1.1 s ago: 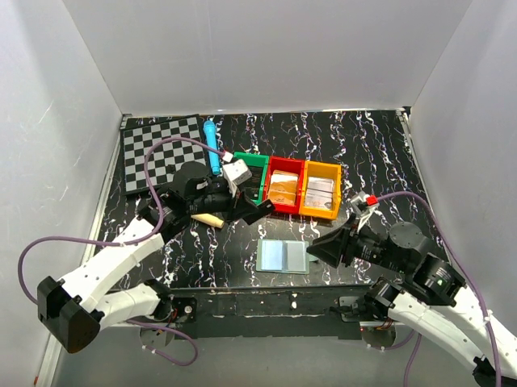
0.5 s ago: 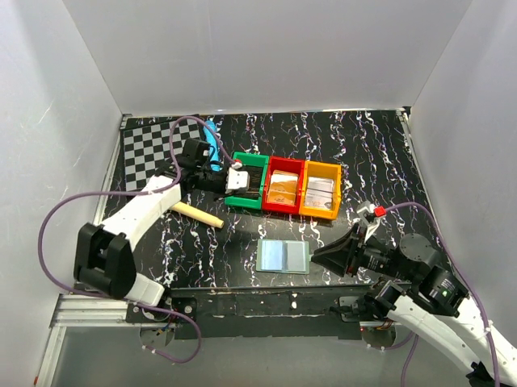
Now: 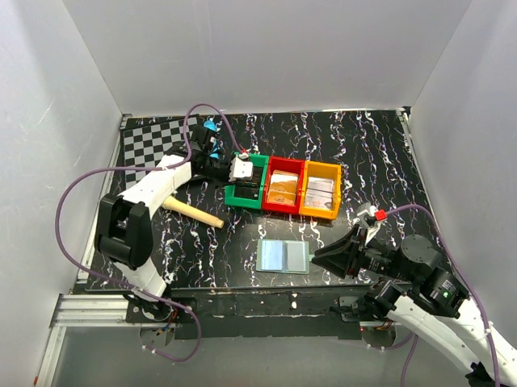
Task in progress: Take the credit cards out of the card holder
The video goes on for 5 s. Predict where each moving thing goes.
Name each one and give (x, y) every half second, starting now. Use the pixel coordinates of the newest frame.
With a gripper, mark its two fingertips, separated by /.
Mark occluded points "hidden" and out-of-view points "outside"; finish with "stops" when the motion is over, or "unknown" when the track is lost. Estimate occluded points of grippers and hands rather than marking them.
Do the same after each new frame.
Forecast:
robot's left gripper: (245, 183)/(244, 185) (245, 185)/(244, 186) (245, 189)/(245, 191) (247, 191)/(247, 193) (247, 189)/(247, 190) (245, 188)/(245, 189) (244, 194)/(243, 195) (245, 188)/(245, 190) (245, 183)/(244, 184) stops
robot's right gripper: (311, 258)/(314, 252) (308, 257)/(311, 251) (306, 257)/(308, 251) (303, 257)/(306, 251) stops

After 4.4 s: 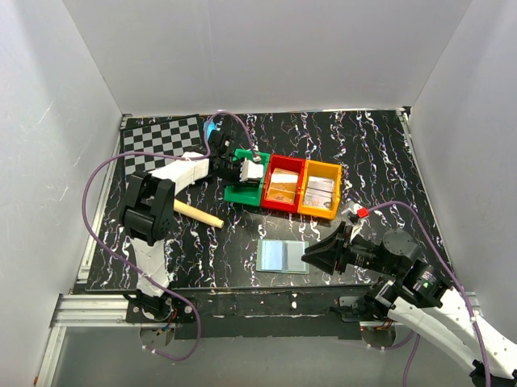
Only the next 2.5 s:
robot's left gripper: (244, 182)/(244, 184) (244, 180)/(243, 185) (245, 176)/(245, 184) (246, 159)/(246, 185) (221, 138)/(244, 162) (170, 207)/(198, 198)
robot's right gripper: (301, 256)/(304, 250) (301, 256)/(304, 250) (301, 256)/(304, 250) (301, 256)/(304, 250) (302, 253)/(308, 246) (335, 232)/(348, 231)

